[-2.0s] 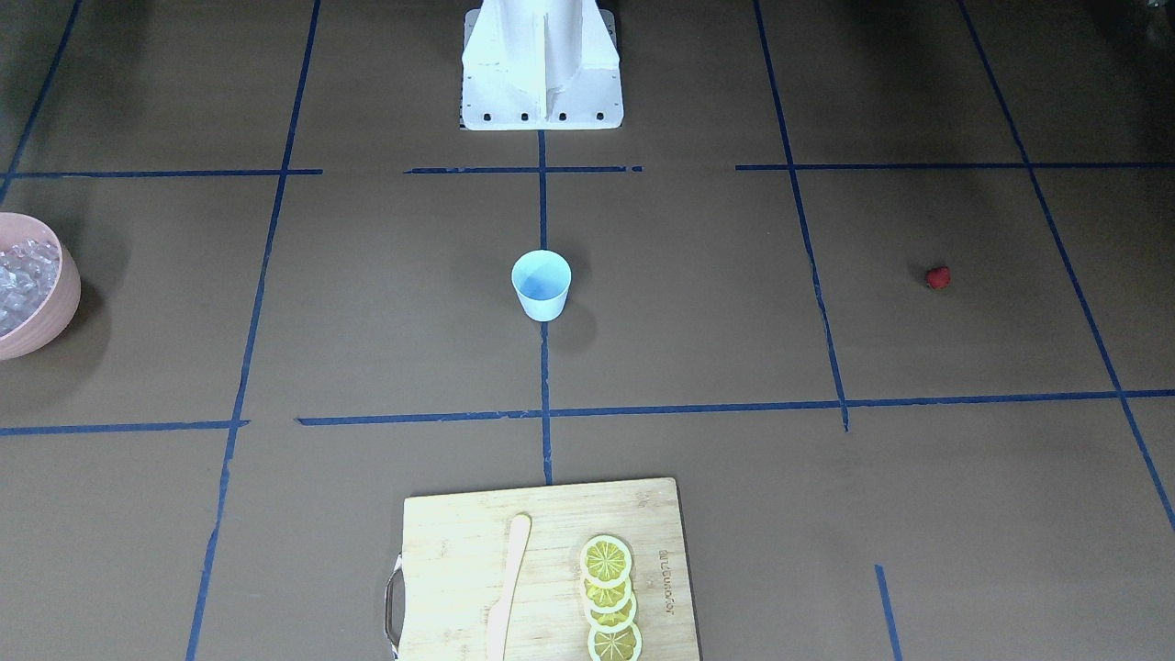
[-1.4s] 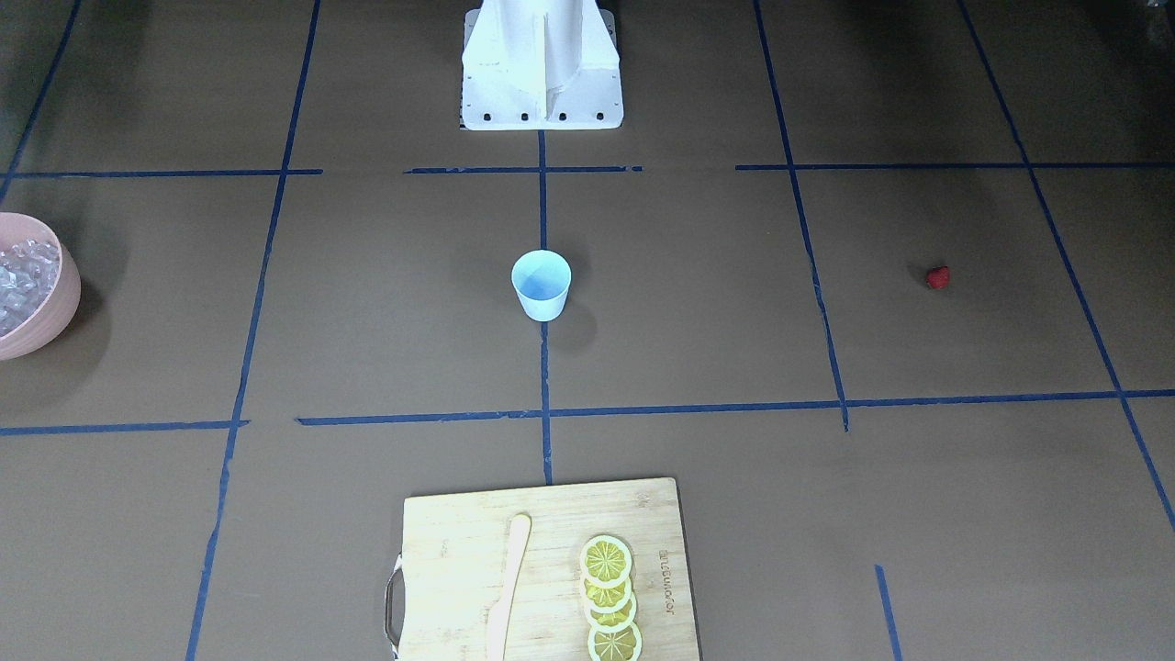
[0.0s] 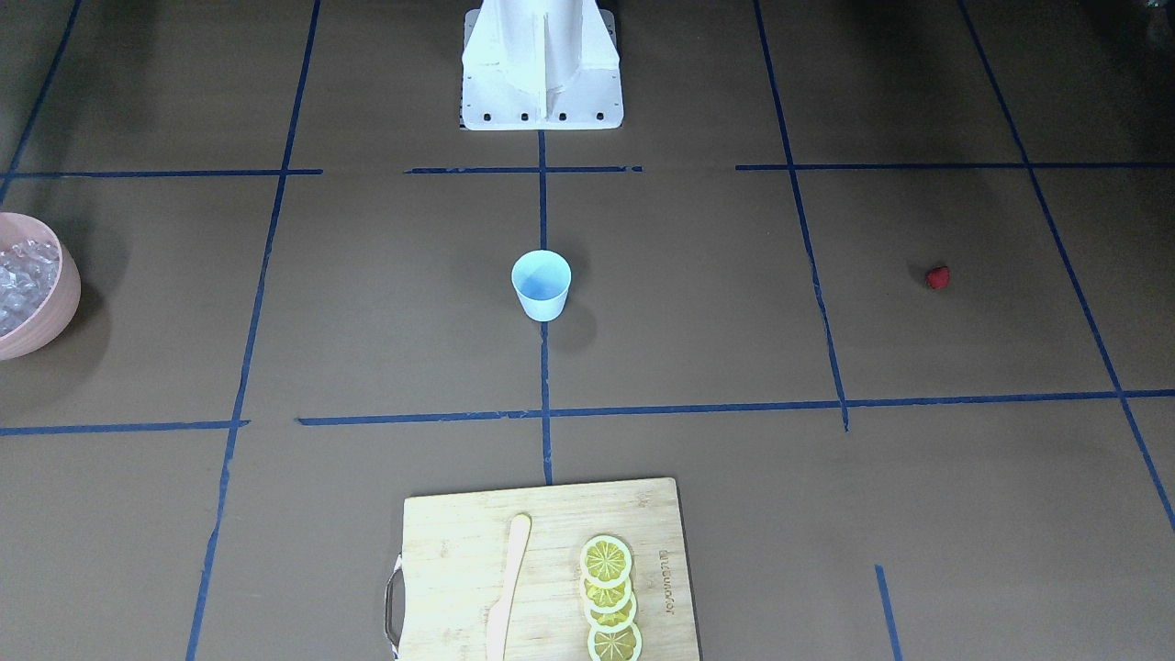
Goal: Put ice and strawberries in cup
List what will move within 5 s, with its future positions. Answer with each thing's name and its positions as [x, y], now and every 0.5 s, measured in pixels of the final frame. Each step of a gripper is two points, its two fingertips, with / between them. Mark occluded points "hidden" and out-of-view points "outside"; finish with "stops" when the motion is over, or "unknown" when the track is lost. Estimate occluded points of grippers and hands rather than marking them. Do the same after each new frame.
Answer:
robot's right gripper: outside outside [21, 274]/outside [25, 277]/outside [21, 279]/outside [22, 281]/outside [27, 283]/outside [26, 284]/outside [23, 285]/outside [17, 281]/outside [17, 278]/[4, 271]

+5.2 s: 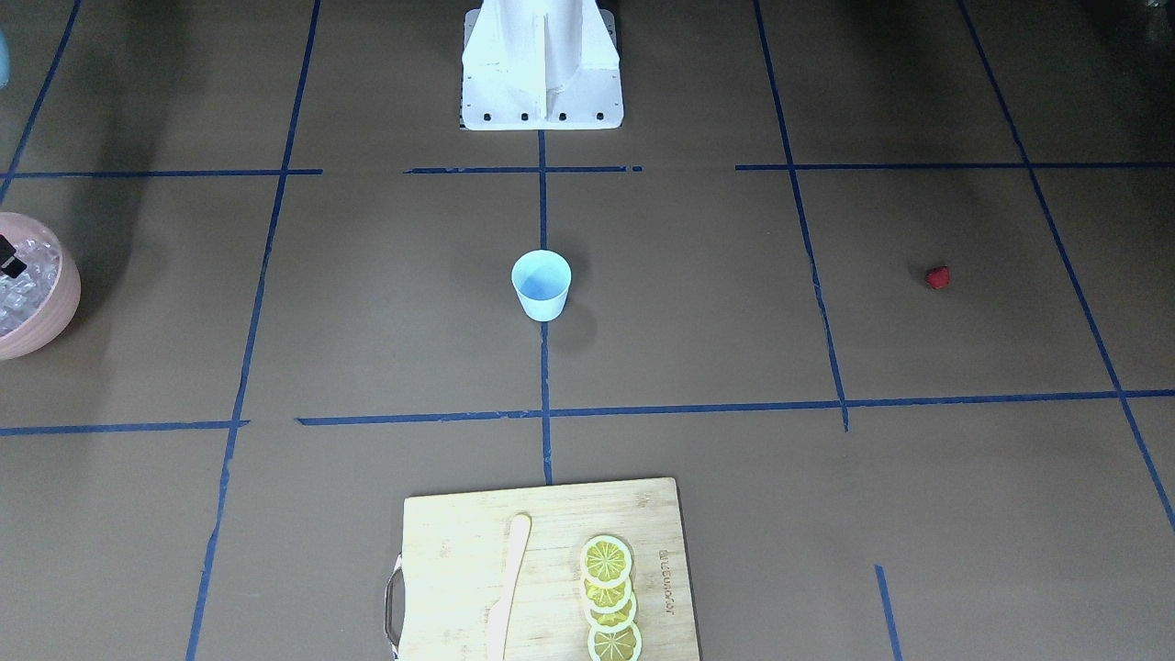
clear ice cube: [15, 277] [103, 266] [190, 254] [308, 253] [434, 255] [529, 257] hidden hidden hidden hidden hidden
robot's right gripper: [18, 274]/[4, 267] [28, 254]/[15, 249] [170, 248]/[157, 244] [435, 238]/[420, 234] [530, 243]/[516, 239] [549, 256]/[535, 252] [553, 263]/[538, 258] [564, 263]/[530, 253] [505, 247]/[460, 235] [290, 232]/[225, 219] [48, 240]/outside

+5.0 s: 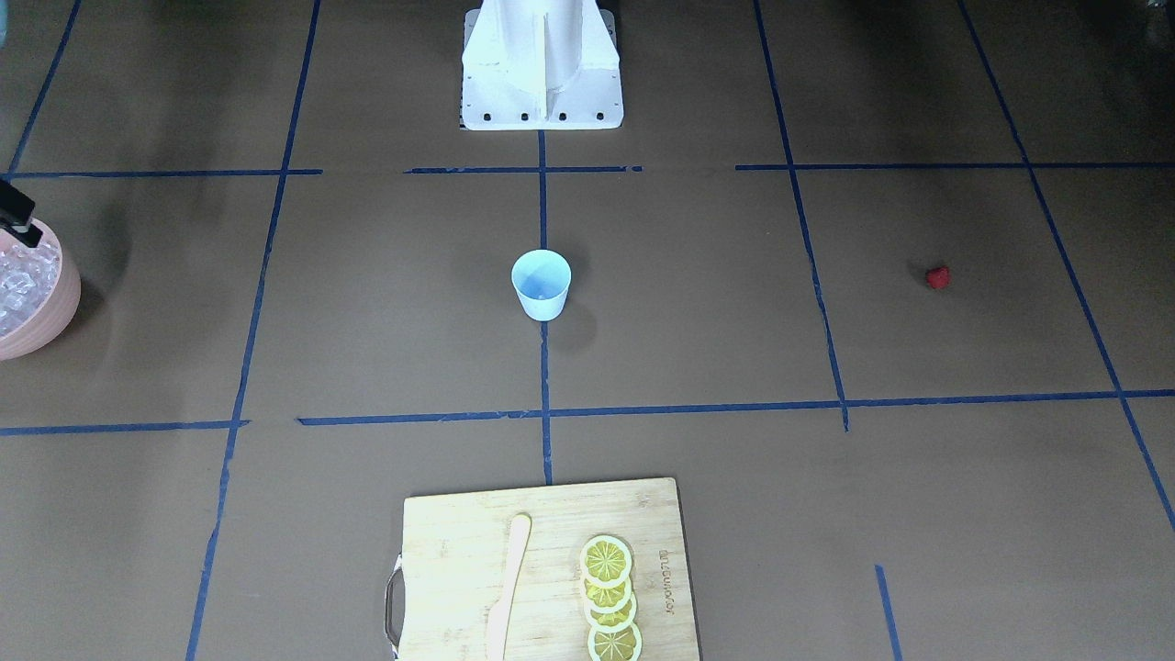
robot's right gripper: [38, 241]/outside outside outside outside outside outside outside outside outside outside [85, 238]/[65, 240]

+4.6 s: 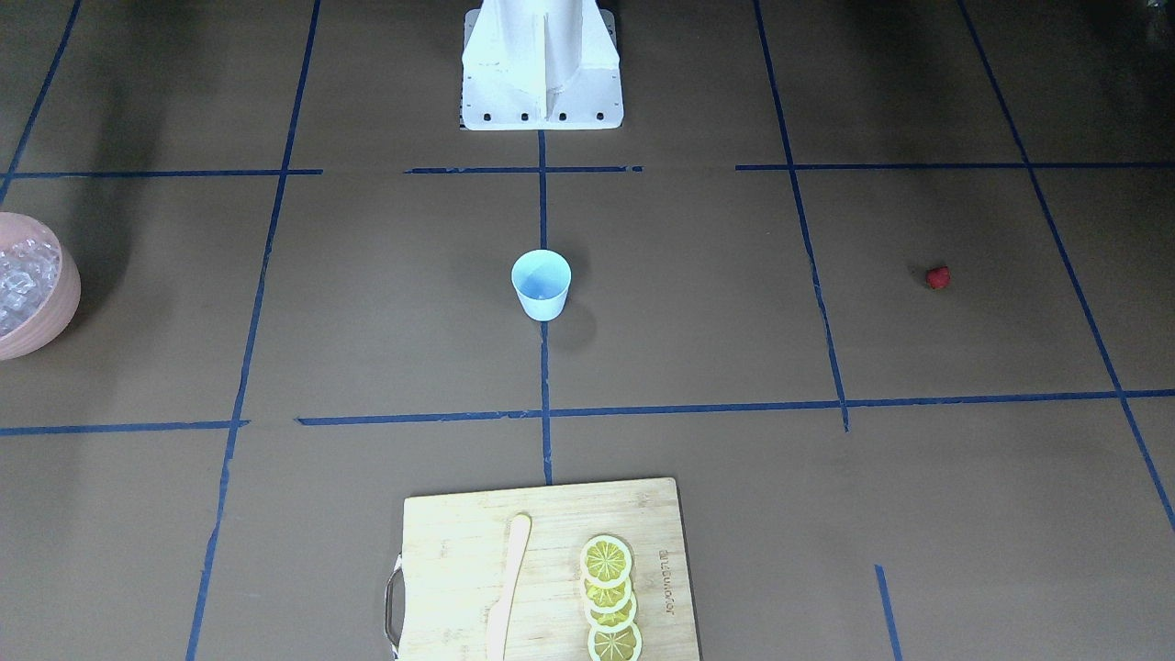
clear ice cube: hidden hidden hidden [529, 251] [537, 258] [549, 289] stops
robot's right gripper: outside [147, 236]/[128, 237] [454, 242]/[436, 240] [546, 249]/[530, 245] [552, 251]/[532, 246] [558, 259]/[514, 249] [437, 269]/[373, 257] [191, 277]/[115, 274] [18, 268]/outside outside outside

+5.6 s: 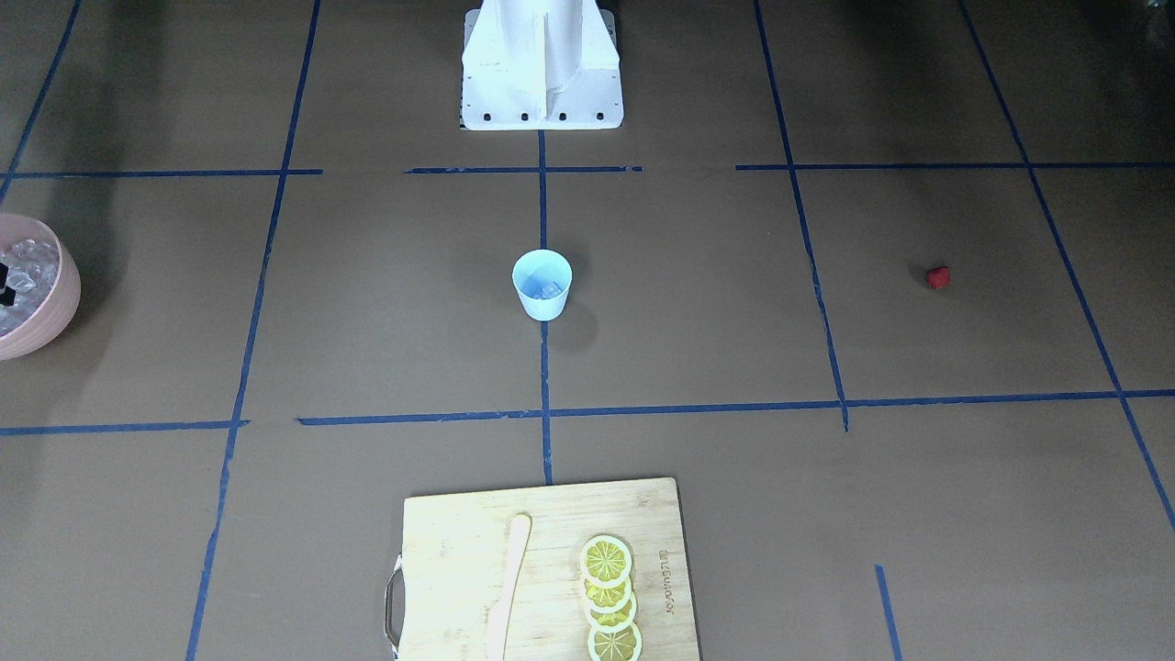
clear ice cube: hidden hidden hidden hidden [281, 268] [443, 255] [516, 262] [532, 280] stops
robot's left gripper: outside outside outside outside outside outside outside outside outside [1167, 232]/[1105, 225] [1061, 252]/[1000, 249]
robot's right gripper: [10, 301]/outside [2, 302]/outside outside outside [237, 274]/[221, 275] [488, 249]/[472, 248] [540, 264]/[525, 262] [550, 267]/[524, 263] [561, 261]/[508, 256] [423, 238]/[356, 230] [228, 229]/[154, 227]

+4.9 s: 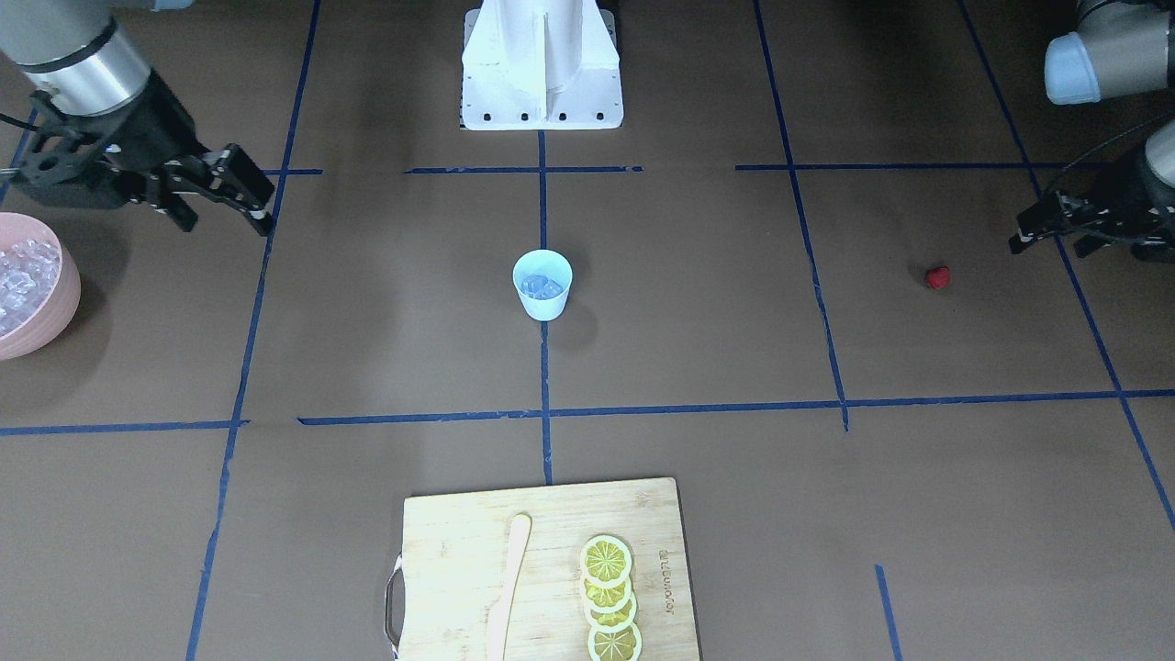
red strawberry: [938, 277] [938, 277] [938, 277] [938, 277] [938, 277] [938, 277] [938, 277] [937, 271] [846, 269] [723, 269] [600, 268]
robot's left gripper: [1084, 250]/[1023, 245] [1002, 252]/[943, 250] [979, 257]/[920, 255] [968, 266]/[910, 264] [964, 270]/[907, 267] [969, 277]/[916, 275] [964, 280]/[924, 279] [952, 278]/[932, 277] [920, 244]/[898, 243] [766, 201]/[741, 202] [603, 243]/[579, 245]
robot's right gripper: [270, 231]/[198, 227] [92, 226]/[13, 230] [37, 232]/outside stops

